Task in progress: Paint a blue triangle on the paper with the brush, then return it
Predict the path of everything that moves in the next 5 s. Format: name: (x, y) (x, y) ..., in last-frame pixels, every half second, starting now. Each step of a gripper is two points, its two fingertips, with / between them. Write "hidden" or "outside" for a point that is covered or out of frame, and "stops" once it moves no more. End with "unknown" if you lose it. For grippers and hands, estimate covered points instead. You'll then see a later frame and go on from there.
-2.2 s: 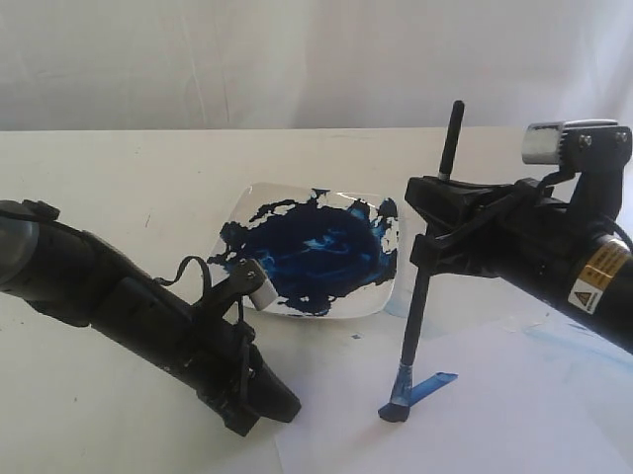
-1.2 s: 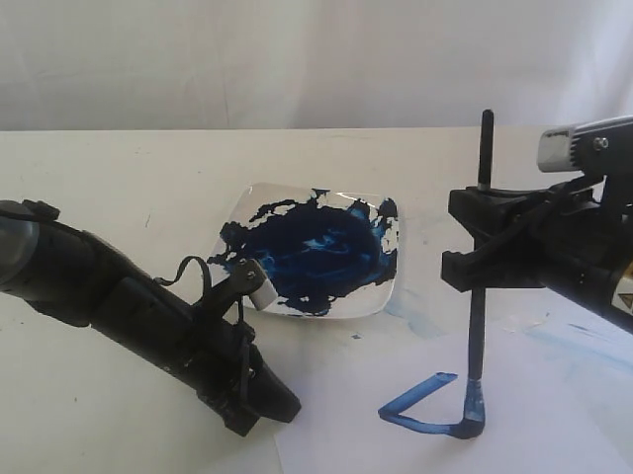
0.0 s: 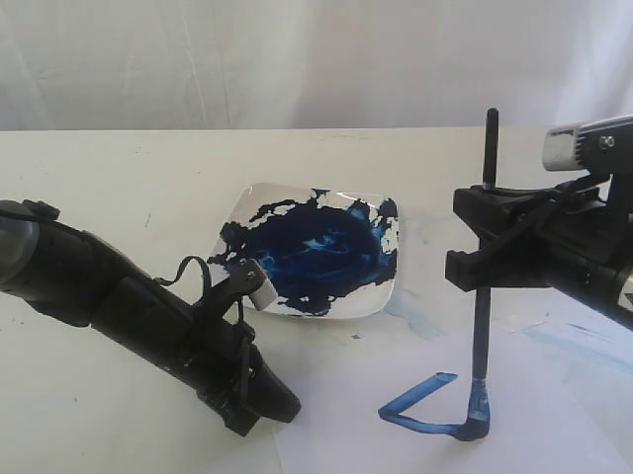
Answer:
black paintbrush: (484, 274) (489, 271) (503, 228) (497, 212) (506, 210) (514, 215) (521, 220) (525, 223) (523, 224) (521, 227) (519, 230)
robot's right gripper: (456, 200)/(466, 197) (462, 196)/(472, 194) (479, 160)/(490, 157) (486, 143)/(496, 142) (507, 138)/(517, 139) (536, 150)/(546, 153) (536, 149)/(547, 151) (535, 152)/(545, 155) (533, 153)/(544, 156) (531, 156)/(542, 158) (528, 161)/(539, 163)

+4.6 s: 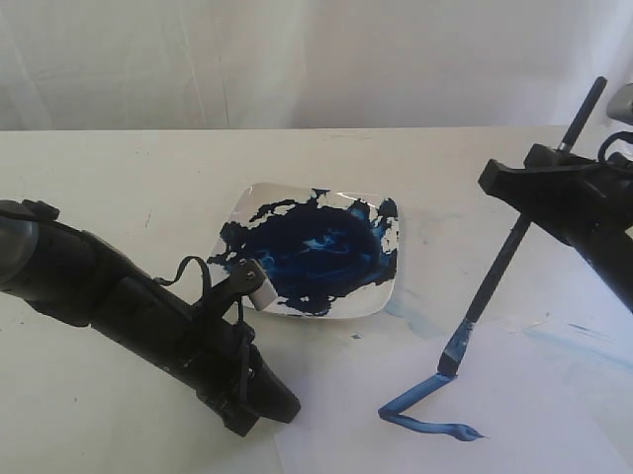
black paintbrush: (521, 227) (519, 231) (520, 234) (526, 238) (532, 244) (547, 253) (565, 263) (582, 272) (574, 251) (531, 201) (471, 186)
robot's right gripper: (531, 155)/(542, 158) (528, 160)/(539, 163) (528, 163)/(539, 166) (535, 164)/(546, 167) (542, 175)/(553, 177) (558, 179)/(569, 181) (576, 187)/(588, 189) (598, 192)/(611, 195) (618, 172)/(630, 175) (533, 127)/(544, 128) (456, 101)/(467, 101)

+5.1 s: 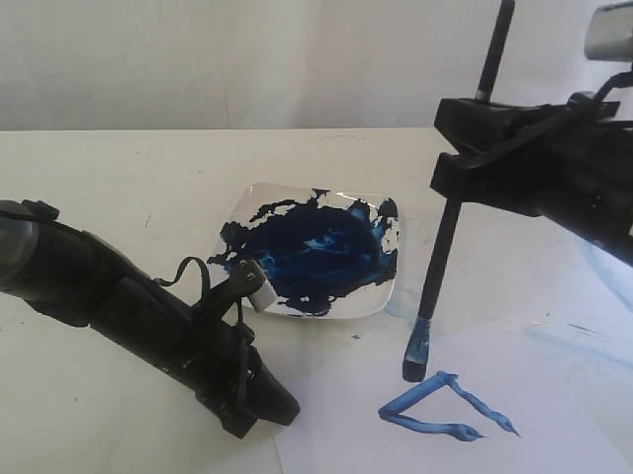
black paintbrush: (458, 185) (433, 201) (433, 220) (432, 222) (417, 230) (423, 238) (428, 247) (428, 242) (425, 247) (428, 250) (431, 254)
robot's right gripper: (442, 110)/(453, 109) (407, 125)/(416, 123) (402, 150)/(409, 147) (397, 160)/(403, 154) (386, 163)/(392, 159) (404, 163)/(410, 161) (406, 171)/(412, 170) (408, 166)/(415, 165) (410, 166)/(416, 166) (409, 176)/(415, 175) (413, 174)/(420, 173)

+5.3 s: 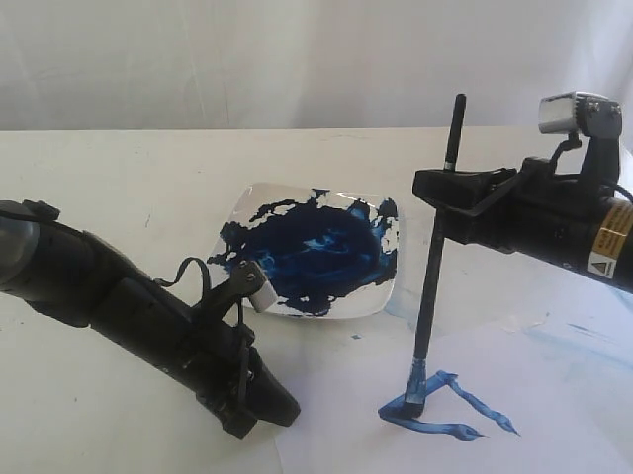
black paintbrush: (435, 256) (450, 261) (459, 266) (478, 267) (497, 268) (516, 269) (530, 215) (534, 193) (531, 191) (520, 177) (475, 116)
robot's left gripper: (294, 415)/(295, 417) (294, 415)/(295, 417) (294, 415)/(295, 417) (294, 415)/(295, 417) (294, 415)/(295, 417) (294, 415)/(295, 417) (294, 415)/(295, 417) (303, 391)/(304, 393) (182, 218)/(184, 221) (47, 217)/(50, 220) (34, 207)/(38, 209)
robot's right gripper: (413, 182)/(419, 181) (426, 185)/(434, 183) (433, 191)/(441, 190) (450, 191)/(458, 190) (472, 192)/(481, 191) (489, 189)/(498, 188) (503, 141)/(513, 139) (536, 106)/(547, 105) (569, 67)/(580, 67) (581, 37)/(587, 45) outside/(576, 9)

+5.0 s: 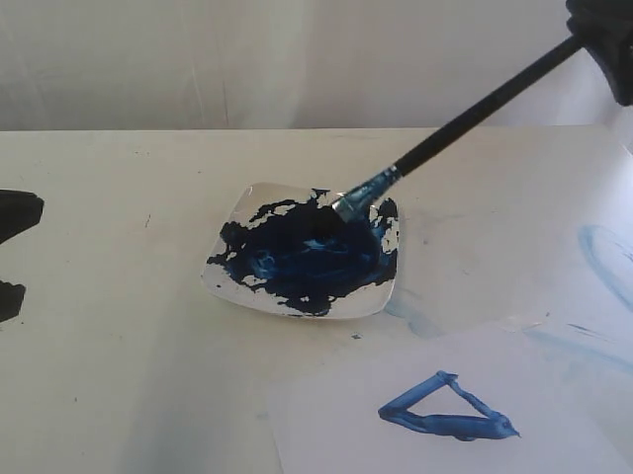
black paintbrush: (475, 116) (427, 100) (392, 141) (369, 195) (354, 221) (357, 229) (359, 236) stops
robot's left gripper: (34, 207)/(38, 209) (34, 207)/(38, 209) (34, 208)/(38, 210) (31, 207)/(35, 210) (30, 208)/(34, 210) (29, 207)/(34, 209) (27, 203)/(31, 205) (26, 201)/(30, 203) (29, 207)/(33, 209) (29, 207)/(34, 209) outside
robot's right gripper: outside/(576, 9) outside/(499, 8) (452, 70)/(451, 79) (415, 181)/(415, 188) (400, 184)/(403, 191) (406, 185)/(418, 208) (401, 186)/(420, 218) (429, 200)/(469, 218) (545, 111)/(545, 111) outside outside

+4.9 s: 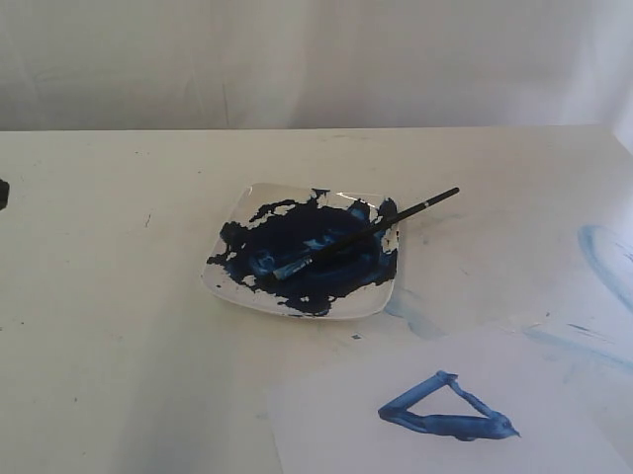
robot's left gripper: outside/(4, 192) outside outside outside outside outside outside outside outside outside outside

